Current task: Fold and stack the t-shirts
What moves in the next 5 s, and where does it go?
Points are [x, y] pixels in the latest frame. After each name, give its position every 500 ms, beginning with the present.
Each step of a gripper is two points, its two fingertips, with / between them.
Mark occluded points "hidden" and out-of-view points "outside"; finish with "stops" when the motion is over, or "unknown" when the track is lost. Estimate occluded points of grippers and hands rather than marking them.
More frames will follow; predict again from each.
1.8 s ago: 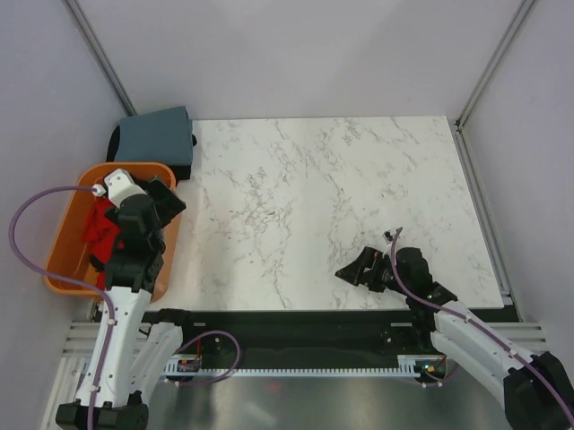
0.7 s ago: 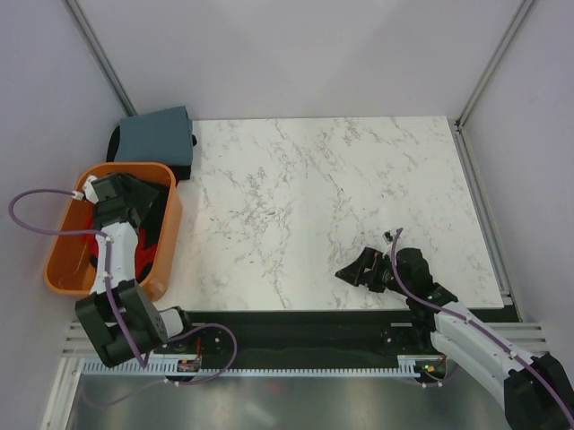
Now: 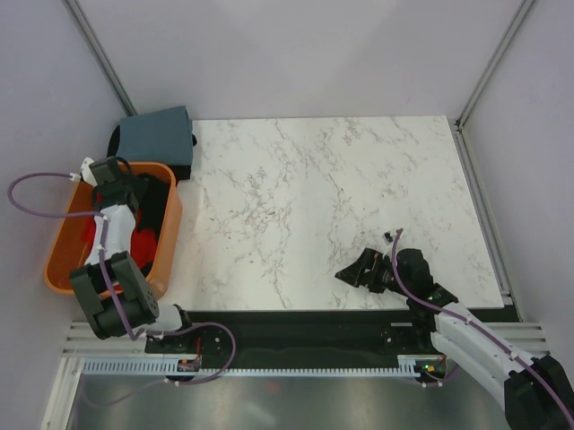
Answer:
black t-shirt: [141, 213] [169, 173] [230, 162] [257, 202] [258, 223] [258, 223] [285, 220] [332, 213] [342, 216] stops
orange plastic basket: [114, 229] [116, 229] [130, 226] [138, 225] [139, 225] [139, 225] [142, 225] [146, 225] [147, 225] [115, 219] [117, 220]
red t-shirt: [118, 240] [123, 238] [147, 228] [160, 223] [161, 222] [161, 222] [164, 220] [169, 216] [170, 215] [140, 213] [142, 212]
robot's left gripper: [143, 184]/[143, 184] [165, 98]/[165, 98] [285, 41]/[285, 41] [372, 167]/[392, 167] [315, 180]/[344, 186] [221, 216]/[252, 220] [200, 244]/[229, 246] [194, 249]/[222, 250] [224, 237]/[254, 237] [177, 219]/[201, 204] [228, 221]/[253, 218]
robot's right gripper: [336, 276]/[353, 280] [336, 275]/[352, 279] [338, 275]/[355, 279] [357, 260]/[375, 266] [357, 251]/[381, 261] [314, 223]/[341, 228] [322, 224]/[322, 224] [427, 214]/[427, 214] [402, 237]/[402, 237] [400, 245]/[400, 245] [400, 246]/[400, 246]

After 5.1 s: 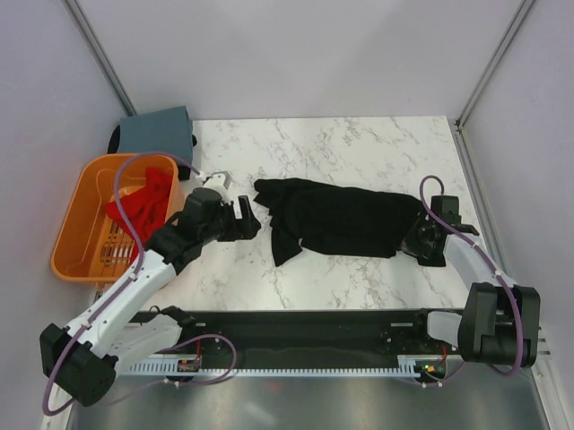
black t-shirt: [343, 219] [343, 221] [343, 222] [345, 223] [328, 222] [312, 219] [310, 219] [326, 229] [339, 248] [341, 266] [341, 266]
robot's left gripper: [232, 225]/[258, 223] [273, 249]/[299, 255] [280, 244]/[304, 251] [284, 244]/[284, 244] [257, 203]/[257, 203] [192, 175]/[192, 175] [123, 175]/[123, 175] [99, 170]/[99, 170] [241, 168]/[241, 168] [247, 210]/[273, 211] [286, 302]/[309, 315]
robot's right gripper: [400, 247]/[400, 247] [398, 255]/[398, 255] [396, 255]/[396, 255] [395, 255]/[395, 255] [405, 222]/[405, 222] [437, 163]/[437, 163] [475, 141]/[475, 141] [496, 150]/[496, 150] [432, 187]/[432, 187] [420, 212]/[420, 212] [414, 224]/[414, 224]

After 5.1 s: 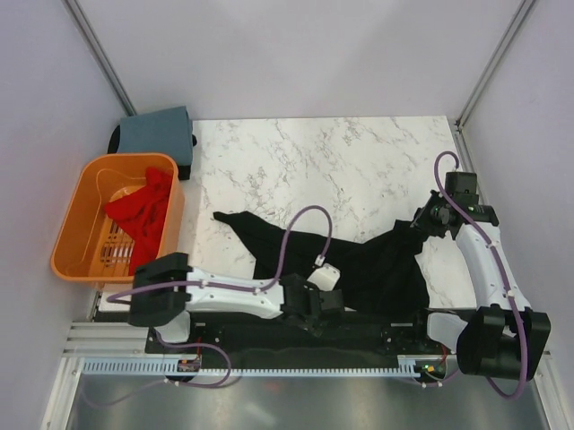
black t-shirt: [341, 266] [341, 266] [341, 266] [344, 261] [351, 249] [331, 243] [366, 276] [352, 213] [326, 236] stops
robot's left gripper: [291, 307]/[315, 322] [310, 311]/[331, 323] [298, 304]/[318, 310] [304, 304]/[304, 304] [270, 222]/[270, 222] [187, 195]/[187, 195] [205, 174]/[205, 174] [242, 129]/[242, 129] [230, 168]/[253, 169] [229, 226]/[251, 224] [218, 232]/[239, 231]
robot's right gripper: [414, 225]/[414, 225] [413, 226]/[413, 226] [412, 226]/[412, 226] [411, 227]/[411, 227] [436, 167]/[436, 167] [538, 184]/[538, 184] outside [407, 84]/[421, 88] [379, 150]/[408, 157] [370, 183]/[396, 190] [367, 160]/[388, 165]

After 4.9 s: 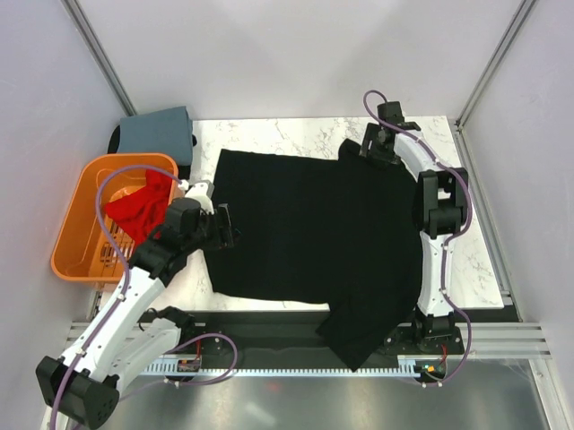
black t-shirt: [325, 237] [325, 237] [325, 237] [326, 236] [327, 231] [336, 205] [336, 199] stops
robot's left gripper: [218, 232]/[240, 231] [219, 234]/[240, 233] [220, 234]/[240, 234] [220, 235]/[241, 235] [228, 242]/[248, 238] [252, 205]/[270, 200] [234, 204]/[254, 197] [221, 256]/[237, 247] [231, 253]/[245, 243] [233, 247]/[246, 237] [240, 241]/[240, 241]
robot's right gripper: [366, 157]/[388, 162] [371, 159]/[390, 163] [380, 150]/[381, 150] [370, 143]/[396, 150] [365, 183]/[391, 190] [372, 151]/[395, 159] [356, 136]/[382, 142] [394, 232]/[421, 249] [386, 269]/[406, 287] [386, 280]/[386, 281] [389, 279]/[389, 279]

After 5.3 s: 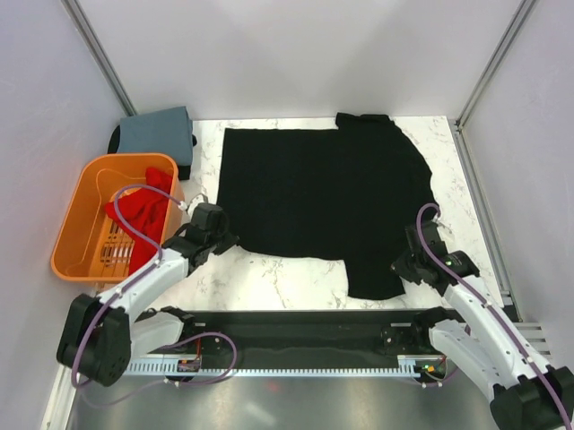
black t-shirt: [333, 198] [329, 191] [326, 178] [325, 173] [325, 173] [325, 173] [327, 174] stops
robot's left gripper: [236, 238]/[236, 238] [242, 224]/[242, 224] [234, 199]/[234, 199] [225, 196]/[240, 189] [218, 226]/[231, 219] [218, 222]/[231, 214] [223, 200]/[223, 200] [198, 194]/[210, 184] [228, 227]/[240, 221] [219, 226]/[228, 221] [221, 221]/[231, 217]
robot's right gripper: [394, 268]/[394, 268] [395, 235]/[395, 235] [391, 177]/[391, 177] [375, 151]/[400, 163] [402, 205]/[423, 222] [406, 210]/[425, 226] [418, 215]/[418, 215] [427, 216]/[427, 216] stops

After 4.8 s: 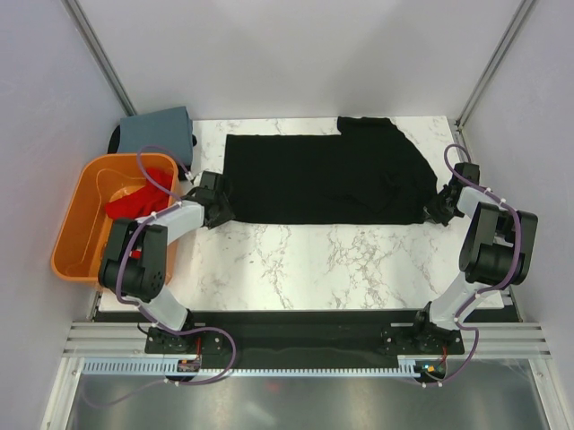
black t-shirt: [330, 176] [330, 176] [330, 176] [330, 176] [330, 176] [329, 175] [327, 163] [329, 188] [332, 206] stops
robot's left gripper: [220, 222]/[230, 217] [221, 217]/[232, 212] [225, 210]/[225, 210] [217, 211]/[232, 203] [228, 222]/[241, 214] [230, 214]/[230, 214] [220, 175]/[220, 175] [220, 237]/[220, 237] [208, 248]/[223, 234] [199, 236]/[217, 227] [201, 243]/[219, 236]
robot's right gripper: [425, 218]/[425, 218] [424, 218]/[424, 218] [423, 217]/[423, 217] [423, 218]/[423, 218] [423, 218]/[423, 218] [423, 218]/[423, 218] [435, 180]/[435, 180] [427, 240]/[427, 240] [433, 230]/[451, 257] [403, 174]/[426, 192] [381, 130]/[402, 142]

